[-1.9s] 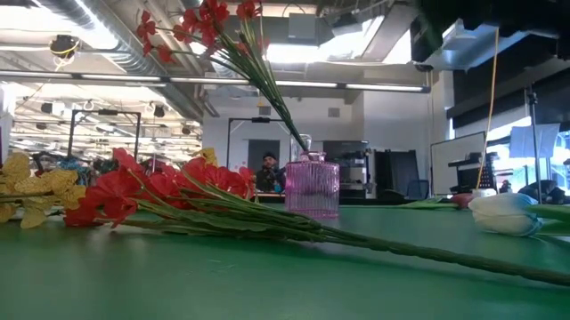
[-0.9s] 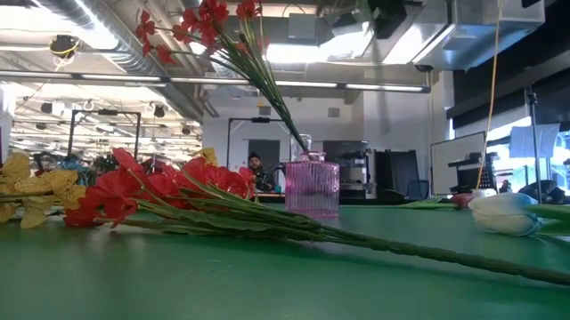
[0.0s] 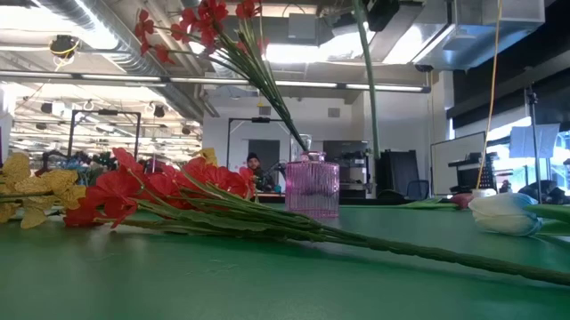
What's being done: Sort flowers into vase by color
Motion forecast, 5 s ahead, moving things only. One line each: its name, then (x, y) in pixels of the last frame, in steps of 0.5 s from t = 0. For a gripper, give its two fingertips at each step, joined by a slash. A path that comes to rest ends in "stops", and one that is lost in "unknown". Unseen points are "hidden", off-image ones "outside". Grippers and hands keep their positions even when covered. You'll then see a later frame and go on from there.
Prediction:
tulip with green stem and leaves: (363, 43) (362, 46) (360, 36) (346, 20) (328, 22) (332, 27) (323, 32) (314, 36) (300, 44) (280, 53) (276, 55)
robot's left gripper: outside outside outside outside outside (198, 12)/outside (219, 40)/(230, 24) (219, 46)/(231, 32) (220, 46)/(231, 31) (198, 63)/(202, 33) (86, 88)/(91, 58)
robot's right gripper: outside outside outside outside outside (335, 6)/(335, 6) (324, 36)/(324, 36) (324, 61)/(323, 70) (365, 38)/(361, 56) (403, 63)/(398, 83) (417, 80)/(414, 96)

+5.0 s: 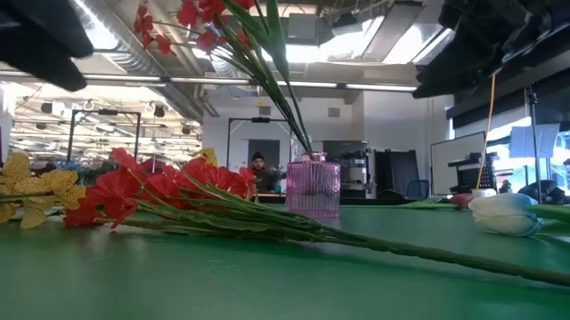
red flower bunch: (236, 213) (236, 213) (236, 213) (235, 213) (235, 213) (237, 204) (243, 188) (276, 31) hidden hidden hidden
robot's left gripper: (86, 88)/(91, 58) (153, 133)/(175, 115) (172, 119)/(185, 97) (153, 40)/(161, 15) outside outside outside outside outside outside outside
robot's right gripper: (417, 80)/(414, 96) (431, 88)/(426, 104) (440, 27)/(422, 63) (352, 63)/(355, 97) (297, 201)/(320, 208) (303, 247)/(323, 242) (352, 247)/(353, 246) (433, 38)/(432, 39) outside outside outside

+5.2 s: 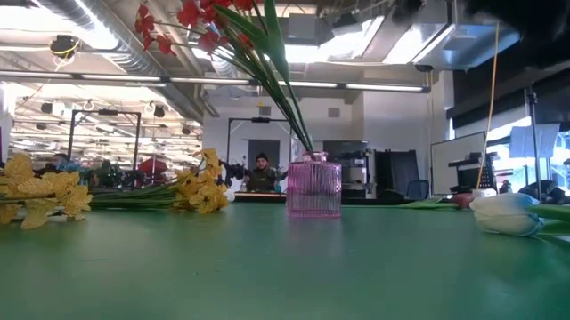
tulip with green stem and leaves: (276, 55) (276, 55) (274, 56) (268, 58) stops
red flower bunch: hidden hidden (312, 10) hidden hidden hidden (333, 7) (327, 7) (321, 10) (317, 12) (316, 16)
robot's right gripper: outside (326, 12)/(326, 12) outside/(307, 0) outside outside outside outside outside outside outside outside/(291, 6)

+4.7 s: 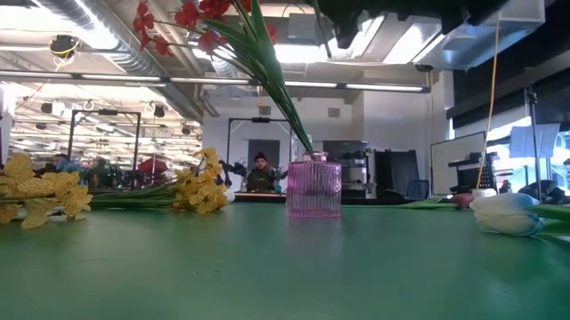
red flower bunch: (317, 12) (315, 18) (312, 16) (328, 16) (343, 15) (351, 13) (353, 13) (353, 11) (340, 18) (332, 34) (327, 49)
robot's left gripper: outside outside outside outside outside outside outside (153, 4)/(153, 4) (184, 22)/(184, 22) stops
robot's right gripper: outside outside outside outside outside (340, 8)/(339, 10) (345, 27)/(345, 28) (345, 15)/(345, 16) (328, 34)/(328, 35) (318, 64)/(318, 65) (314, 88)/(314, 93)

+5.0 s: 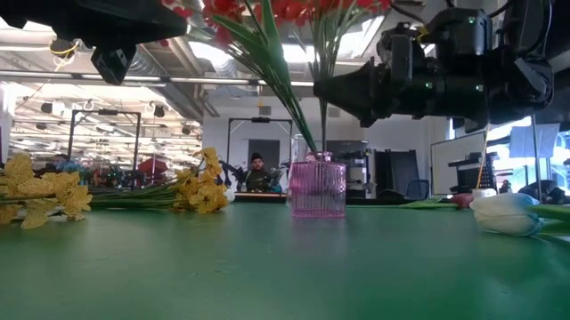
red flower bunch: (327, 49) (320, 55) (301, 58) (297, 59) (297, 59) (297, 59) (297, 59) stops
red flower bunch: (235, 50) (235, 52) (235, 55) (235, 56) (235, 56) (235, 56) (235, 57) (232, 63) (232, 65) (233, 60) (234, 57)
robot's left gripper: (186, 25)/(186, 25) (186, 25)/(186, 25) (185, 28)/(185, 28) (157, 5)/(157, 5) outside (128, 89)/(128, 89) (124, 129)/(126, 128) (113, 175)/(111, 176) (110, 178)/(107, 187) (120, 102)/(122, 104) (85, 143)/(90, 144)
robot's right gripper: (314, 88)/(314, 93) (315, 96)/(315, 106) (337, 93)/(337, 104) (365, 67)/(362, 81) (371, 60)/(367, 74) (371, 60)/(367, 73) (371, 62)/(367, 74) (371, 63)/(367, 75) (371, 64)/(368, 76) (372, 72)/(370, 84) (373, 71)/(369, 83)

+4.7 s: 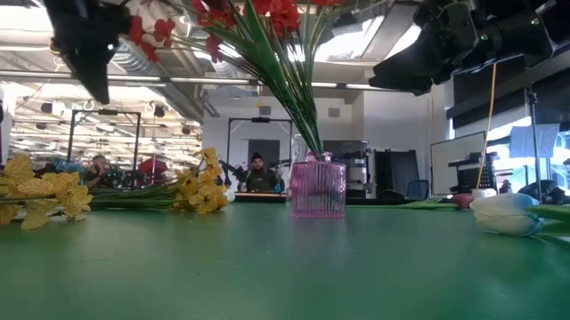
yellow flower bunch: (169, 189) (168, 190) (167, 191) (165, 180) (160, 128) hidden hidden hidden hidden hidden hidden
robot's left gripper: (101, 102)/(105, 104) (96, 172)/(100, 170) (94, 202)/(101, 204) (99, 202)/(104, 203) (127, 109)/(128, 109) (198, 3)/(198, 2) outside outside outside outside outside
robot's right gripper: (373, 72)/(370, 84) (373, 71)/(370, 83) (372, 69)/(369, 81) (373, 69)/(369, 82) (372, 68)/(369, 81) (359, 13)/(357, 31) outside/(331, 1) outside/(298, 12) outside/(287, 12) outside outside

